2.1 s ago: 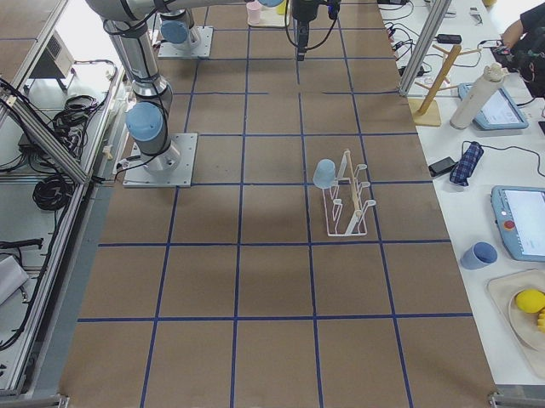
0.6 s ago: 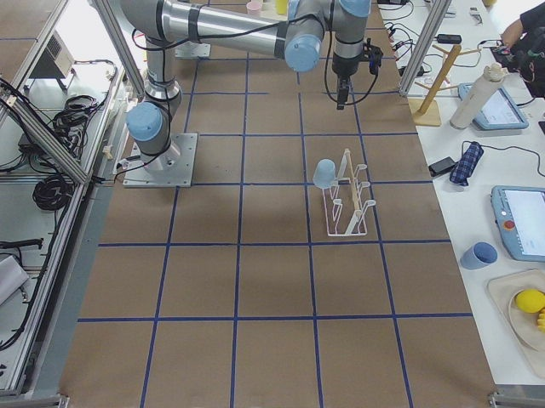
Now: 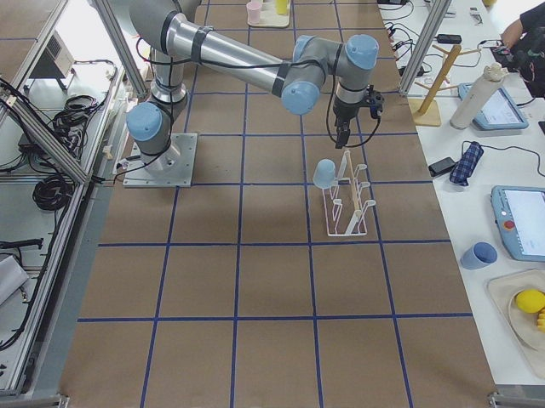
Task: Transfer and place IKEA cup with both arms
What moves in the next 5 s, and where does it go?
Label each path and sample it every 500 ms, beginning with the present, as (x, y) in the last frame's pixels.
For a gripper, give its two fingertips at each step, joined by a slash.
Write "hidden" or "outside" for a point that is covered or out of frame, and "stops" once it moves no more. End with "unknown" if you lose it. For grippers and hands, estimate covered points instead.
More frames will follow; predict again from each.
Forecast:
light blue cup: (324, 173) (324, 173) (324, 173) (324, 173) (325, 172) (327, 170) (328, 158) (325, 124) (320, 88) hidden hidden
black robot gripper: (339, 148)/(338, 136) (334, 166)/(333, 154) (330, 177)/(329, 164) (330, 180)/(329, 168) (330, 180)/(329, 169) (331, 177)/(331, 166) (332, 164)/(331, 153) (329, 131)/(328, 121) (322, 89)/(321, 80) (315, 63)/(314, 55) (308, 37)/(306, 31)

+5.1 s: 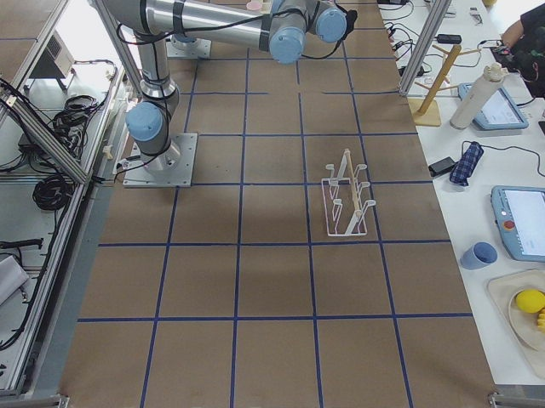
black robot gripper: (307, 31)/(305, 25) (302, 21)/(300, 16) (301, 21)/(300, 15) (301, 21)/(300, 15) (302, 23)/(300, 16) (305, 37)/(304, 30) (309, 54)/(307, 47) (311, 80)/(311, 72) (309, 75)/(308, 67) (307, 70)/(306, 62) (305, 65)/(304, 57)

